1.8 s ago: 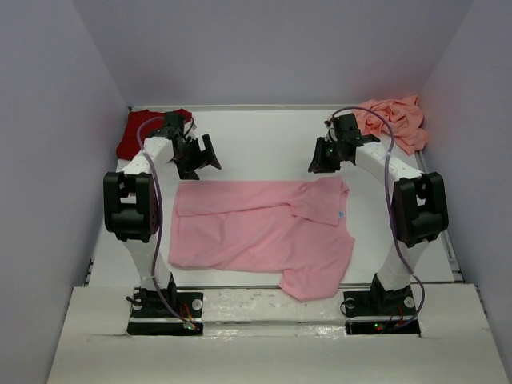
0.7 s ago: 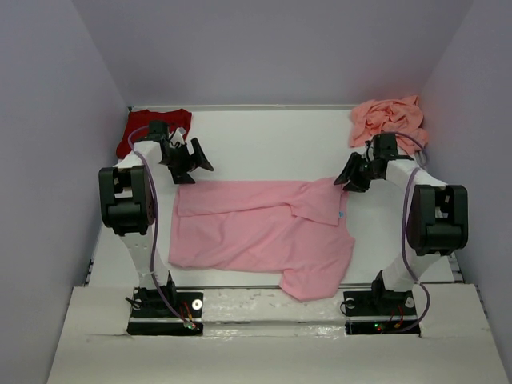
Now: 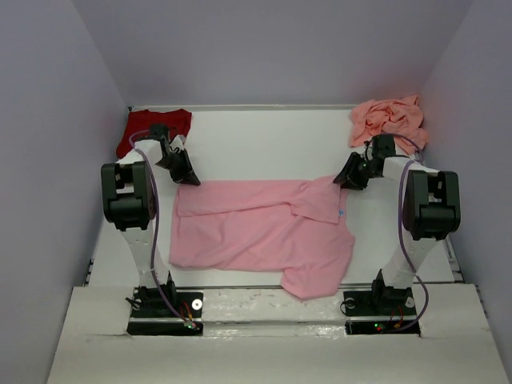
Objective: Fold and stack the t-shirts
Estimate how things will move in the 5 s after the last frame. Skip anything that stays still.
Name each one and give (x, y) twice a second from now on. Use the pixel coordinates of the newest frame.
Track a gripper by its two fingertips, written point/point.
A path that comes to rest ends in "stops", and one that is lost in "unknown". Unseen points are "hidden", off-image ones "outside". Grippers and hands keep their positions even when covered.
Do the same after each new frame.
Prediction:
pink t-shirt: (266, 230) (266, 230) (265, 230) (265, 230) (261, 226) (259, 224) stops
robot's left gripper: (200, 183)/(200, 183) (198, 190)/(198, 190) (196, 190)/(196, 190) (196, 190)/(196, 190) (196, 183)/(196, 183) (198, 177)/(198, 177) (199, 176)/(199, 176) (199, 167)/(201, 165) (181, 164)/(189, 158) (173, 182)/(179, 173) (180, 184)/(185, 175)
robot's right gripper: (335, 181)/(341, 186) (337, 183)/(337, 183) (339, 183)/(339, 183) (339, 181)/(343, 184) (341, 178)/(345, 181) (337, 184)/(340, 186) (334, 185)/(337, 187) (328, 188)/(328, 188) stops

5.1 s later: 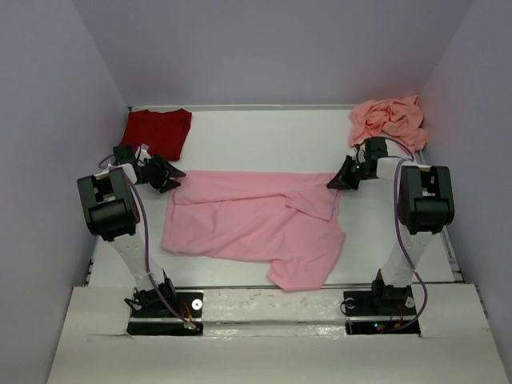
robot's left gripper: (180, 183)/(185, 174) (177, 182)/(182, 173) (176, 180)/(181, 171) (177, 176)/(181, 169) (181, 175)/(181, 173) (180, 169)/(180, 168) (179, 165)/(180, 164) (178, 158)/(180, 154) (182, 178)/(185, 170) (181, 182)/(185, 176) (170, 173)/(174, 167)

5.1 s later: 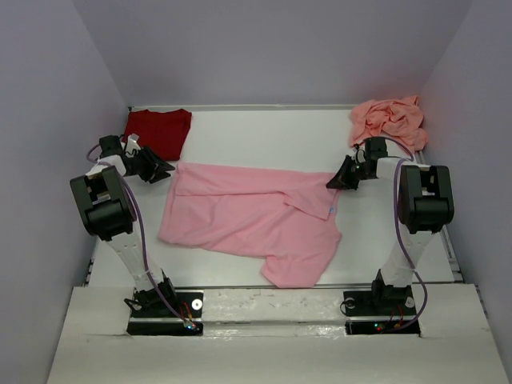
robot's left gripper: (170, 174)/(174, 168) (173, 177)/(176, 172) (174, 184)/(178, 179) (177, 185)/(180, 180) (184, 184)/(185, 181) (180, 176)/(182, 174) (182, 176)/(182, 176) (175, 168)/(175, 168) (171, 161)/(171, 161) (170, 150)/(170, 150) (174, 152)/(174, 152)

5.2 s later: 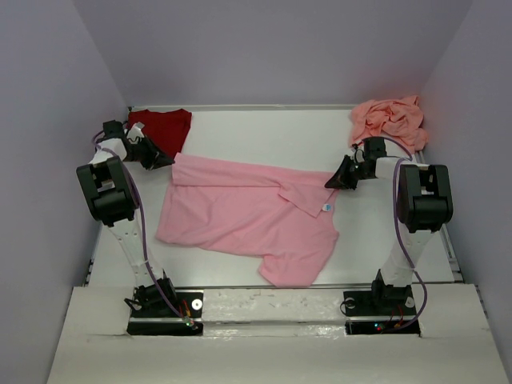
robot's left gripper: (174, 161)/(174, 161) (176, 175)/(176, 175) (173, 179)/(179, 169) (171, 168)/(177, 159) (175, 183)/(182, 174) (176, 218)/(186, 208) (166, 221)/(178, 211) (162, 224)/(174, 213) (158, 216)/(170, 205) (154, 217)/(166, 207) (164, 230)/(173, 222)
robot's right gripper: (326, 186)/(326, 186) (326, 186)/(326, 186) (326, 186)/(326, 186) (326, 185)/(327, 186) (333, 164)/(337, 167) (331, 209)/(343, 217) (332, 223)/(346, 234) (334, 228)/(345, 239) (331, 231)/(336, 236) (332, 231)/(332, 231) (332, 230)/(332, 230)

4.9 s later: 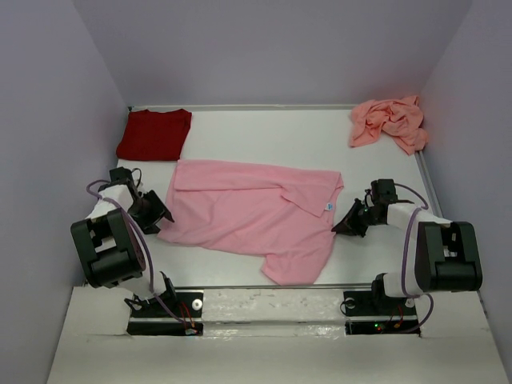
pink t-shirt: (253, 214) (254, 214) (255, 213) (258, 211) (261, 209) (262, 208) stops
robot's left gripper: (162, 230)/(173, 221) (171, 226)/(171, 226) (173, 230)/(173, 230) (176, 239)/(176, 239) (172, 239)/(172, 239) (169, 239)/(169, 239) (168, 243)/(179, 228) (169, 227)/(178, 214) (170, 216)/(176, 208) (178, 214)/(184, 207) (184, 213)/(185, 212)
robot's right gripper: (332, 230)/(332, 230) (332, 230)/(332, 230) (334, 224)/(334, 224) (338, 214)/(338, 214) (344, 212)/(344, 212) (346, 208)/(346, 208) (346, 207)/(346, 207) (344, 205)/(344, 205) stops

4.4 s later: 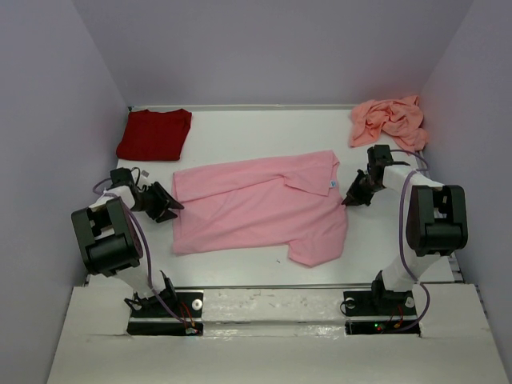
robot's left gripper: (177, 214)/(183, 207) (183, 213)/(185, 210) (181, 210)/(181, 210) (175, 206)/(175, 206) (174, 214)/(174, 214) (169, 211)/(169, 211) (164, 214)/(169, 209) (169, 209)/(178, 201) (171, 215)/(180, 206) (182, 225)/(190, 214) (191, 223)/(191, 223)

